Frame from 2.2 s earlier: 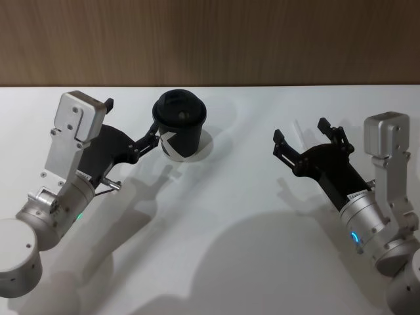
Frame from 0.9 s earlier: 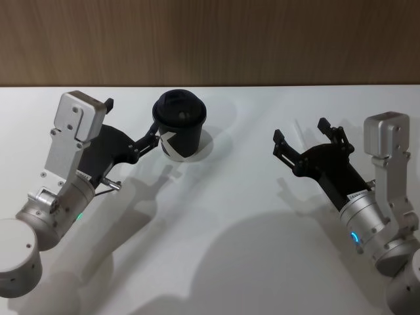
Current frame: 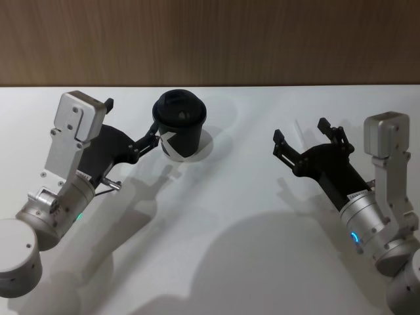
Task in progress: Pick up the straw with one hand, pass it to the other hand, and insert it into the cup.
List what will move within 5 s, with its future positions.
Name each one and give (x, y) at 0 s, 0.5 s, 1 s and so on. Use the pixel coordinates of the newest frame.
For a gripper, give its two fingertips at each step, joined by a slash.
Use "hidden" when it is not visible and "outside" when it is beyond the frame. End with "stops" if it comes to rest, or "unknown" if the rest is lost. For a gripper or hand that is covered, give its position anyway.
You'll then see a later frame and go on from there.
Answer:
robot's right gripper: (278, 133)/(322, 121) (277, 135)/(321, 123) (280, 143)/(324, 132) (285, 154)/(329, 143) (291, 167)/(334, 155) (295, 177)/(336, 165) (300, 183)/(340, 173) (303, 187)/(343, 177) (305, 189)/(343, 178) (314, 187)/(334, 181) (324, 186)/(327, 185)

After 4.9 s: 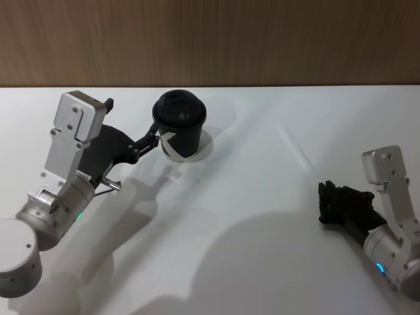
white plastic straw: (305, 159) (308, 155) (312, 133) (301, 100) (275, 81) (228, 71) (185, 66) (169, 64) (164, 64) stops
robot's left gripper: (111, 101)/(155, 123) (111, 101)/(155, 123) (111, 101)/(155, 123) (111, 101)/(155, 123) (111, 101)/(155, 123) (111, 101)/(155, 123) (111, 101)/(155, 123) (111, 101)/(155, 123) (114, 91)/(158, 115) (105, 68)/(150, 93) (91, 53)/(132, 75)
robot's right gripper: (322, 186)/(328, 184) (325, 185)/(327, 184) (331, 164)/(332, 163) (327, 132)/(329, 132) (306, 116)/(308, 115) (266, 110)/(268, 108) (232, 107)/(234, 105) (220, 106)/(221, 104) (216, 106)/(217, 104) stops

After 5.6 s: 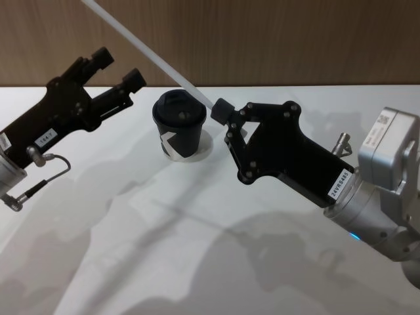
robot's left gripper: (109, 52)/(140, 74) (129, 54)/(152, 80) (133, 42)/(149, 69) (137, 30)/(150, 51) (148, 30)/(161, 46) (155, 31)/(165, 42) (157, 36)/(161, 40) (157, 39)/(158, 41) stops
robot's right gripper: (215, 105)/(216, 103) (215, 105)/(216, 103) (215, 105)/(216, 103) (215, 105)/(216, 103) (215, 105)/(216, 103) (215, 105)/(216, 103) (215, 105)/(216, 103) (215, 105)/(216, 103) (210, 108)/(217, 98) (197, 120)/(224, 83) (190, 132)/(234, 73)

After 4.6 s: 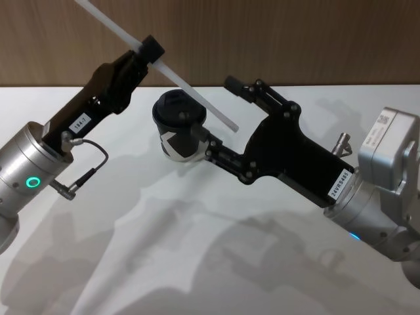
white plastic straw: (156, 62) (159, 56) (168, 47) (178, 42) (179, 44) (175, 49) (174, 53) (175, 55) (176, 57) (178, 60) (180, 64)
robot's left gripper: (156, 41)/(157, 42) (158, 38)/(159, 39) (170, 25)/(171, 26) (182, 19)/(184, 20) (185, 27)/(187, 28) (180, 36)/(181, 37) (178, 41)/(180, 43) (179, 42)/(180, 44) (181, 44)/(183, 46) (183, 46)/(185, 47) (185, 49)/(186, 50)
robot's right gripper: (194, 123)/(227, 80) (190, 132)/(234, 74) stops

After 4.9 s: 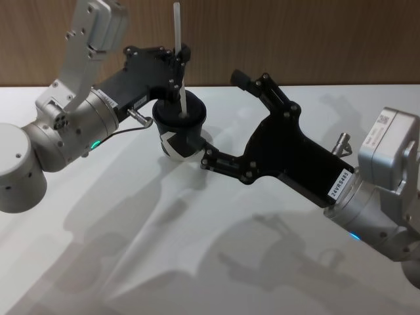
white plastic straw: (180, 64) (178, 85) (178, 105) (180, 109) stops
robot's left gripper: (185, 48)/(187, 50) (182, 49)/(186, 52) (175, 42)/(196, 57) (165, 36)/(204, 65) (157, 35)/(200, 69) (156, 34)/(198, 70) (161, 37)/(204, 75) (154, 51)/(196, 88) (148, 59)/(190, 95) (146, 61)/(188, 97) (146, 62)/(188, 97)
robot's right gripper: (190, 132)/(234, 73) (190, 132)/(234, 74) (190, 132)/(234, 73) (190, 131)/(234, 73) (194, 94)/(244, 47) (201, 70)/(253, 39) (206, 77)/(255, 53) (210, 77)/(259, 55) (214, 73)/(263, 52) stops

